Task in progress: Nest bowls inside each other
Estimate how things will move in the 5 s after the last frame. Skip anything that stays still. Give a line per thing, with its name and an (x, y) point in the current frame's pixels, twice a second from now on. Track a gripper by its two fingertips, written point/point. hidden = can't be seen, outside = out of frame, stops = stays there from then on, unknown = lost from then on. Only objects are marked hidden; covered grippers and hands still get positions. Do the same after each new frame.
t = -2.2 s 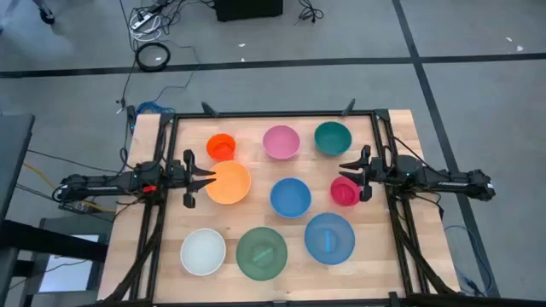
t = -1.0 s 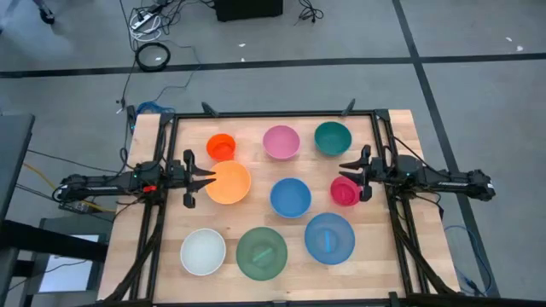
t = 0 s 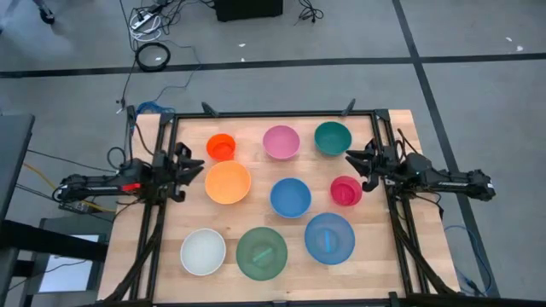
translucent green bowl: (261, 253) (261, 253) (261, 253) (261, 253) (261, 253) (261, 253) (261, 253) (261, 253) (261, 253) (260, 254) (246, 264)
robot's left gripper: (204, 162)/(203, 167) (208, 160)/(207, 165) (236, 164)/(236, 169) (243, 185)/(243, 191) (240, 209)/(239, 214) (241, 219)/(240, 229) (240, 224)/(240, 235) (240, 228)/(240, 239) (243, 231)/(244, 241) (244, 234)/(245, 244) (245, 241)/(245, 241)
robot's right gripper: (345, 157)/(346, 152) (350, 155)/(350, 150) (327, 172)/(327, 167) (326, 179)/(327, 176) (343, 213)/(344, 211) (350, 227)/(355, 221) (346, 225)/(351, 218) (338, 214)/(341, 206) (334, 211)/(335, 203) stops

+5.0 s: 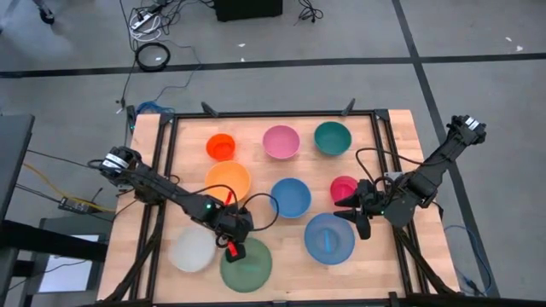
white bowl: (193, 249) (177, 243) stops
translucent green bowl: (246, 264) (265, 258) (293, 242) (308, 235) (319, 229) (321, 231) (321, 226) stops
translucent blue bowl: (329, 238) (329, 238) (329, 238) (329, 238) (329, 238) (326, 236) (322, 227) stops
robot's left gripper: (245, 241)/(245, 241) (263, 239)/(263, 239) (293, 209)/(293, 209) (309, 206)/(309, 207) (317, 202)/(317, 202) (320, 206)/(320, 206) (319, 202)/(320, 209) (318, 202)/(318, 211) (272, 190)/(273, 199) (264, 189)/(265, 198) (264, 190)/(265, 198)
robot's right gripper: (334, 214)/(335, 205) (334, 214)/(335, 205) (334, 211)/(335, 202) (341, 202)/(340, 191) (342, 200)/(341, 188) (342, 201)/(341, 189) (342, 202)/(341, 191) (332, 197)/(335, 187) (321, 206)/(325, 198) (319, 198)/(322, 192) (320, 200)/(323, 193)

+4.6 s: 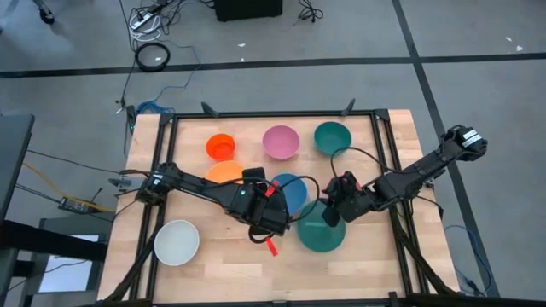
robot's left gripper: (264, 189)/(265, 198) (264, 190)/(265, 198) (264, 190)/(265, 199) (263, 191)/(265, 200) (264, 191)/(265, 200) (264, 191)/(265, 200) (264, 191)/(265, 200) (234, 177)/(237, 186) (206, 181)/(210, 189) (200, 195)/(205, 202) (208, 183)/(212, 190)
robot's right gripper: (319, 199)/(322, 193) (321, 200)/(325, 194) (317, 203)/(320, 197) (306, 202)/(309, 195) (301, 212)/(303, 206) (305, 241)/(306, 235) (304, 235)/(305, 228) (317, 194)/(319, 186) (327, 181)/(330, 176) (349, 175)/(352, 170) (347, 183)/(351, 178)

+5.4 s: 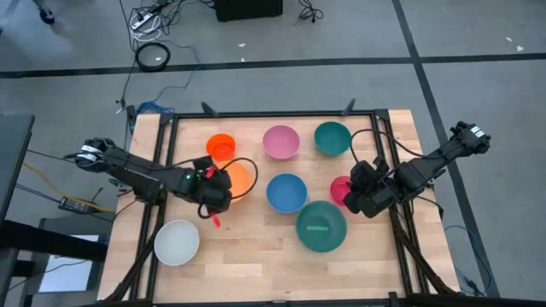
large light orange bowl: (228, 182) (228, 182) (228, 182) (228, 182) (228, 182) (228, 182) (228, 181) (227, 179) (254, 181) (288, 183) (303, 199)
robot's left gripper: (220, 177)/(222, 185) (244, 179)/(244, 186) (269, 185)/(269, 192) (253, 174)/(254, 181) (238, 190)/(239, 195) (230, 194)/(233, 203) (229, 195)/(231, 205) (233, 200)/(233, 201) (243, 197)/(244, 198) (283, 208)/(283, 208) (298, 224)/(298, 224)

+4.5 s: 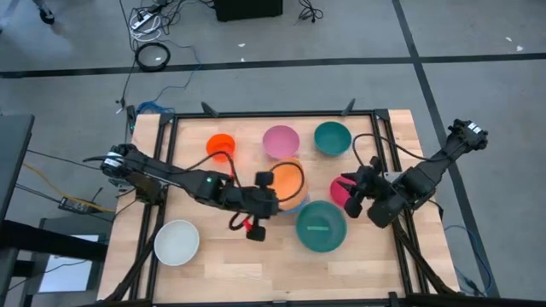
large light orange bowl: (288, 183) (303, 199) (314, 210) (318, 216) (322, 226) stops
robot's left gripper: (283, 208)/(283, 208) (298, 224)/(298, 224) (302, 236)/(302, 236) (307, 228)/(305, 232) (306, 227)/(303, 234) (249, 212)/(248, 220) (222, 219)/(222, 227) (212, 198)/(215, 205) (203, 176)/(206, 182) stops
robot's right gripper: (338, 182)/(341, 176) (344, 181)/(347, 175) (344, 181)/(347, 175) (343, 185)/(346, 179) (343, 187)/(345, 181) (341, 193)/(343, 187) (341, 193)/(343, 187) (337, 173)/(340, 169) (329, 158)/(335, 153) (318, 147)/(326, 140) (319, 151)/(326, 144)

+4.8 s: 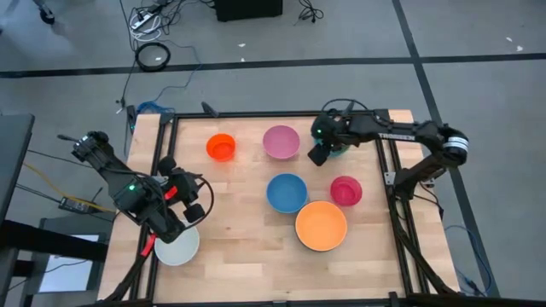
dark teal bowl: (333, 138) (333, 138) (333, 138) (333, 137) (333, 134) (333, 131) (325, 170) (322, 201) (322, 215) (320, 221) (322, 222)
robot's right gripper: (318, 150)/(326, 143) (319, 150)/(326, 144) (319, 151)/(325, 145) (320, 155)/(325, 148) (324, 151)/(327, 148) (323, 150)/(323, 150) (328, 182)/(328, 182) (323, 222)/(323, 222) (326, 234)/(326, 232) (314, 226)/(314, 219) (287, 210)/(287, 199)

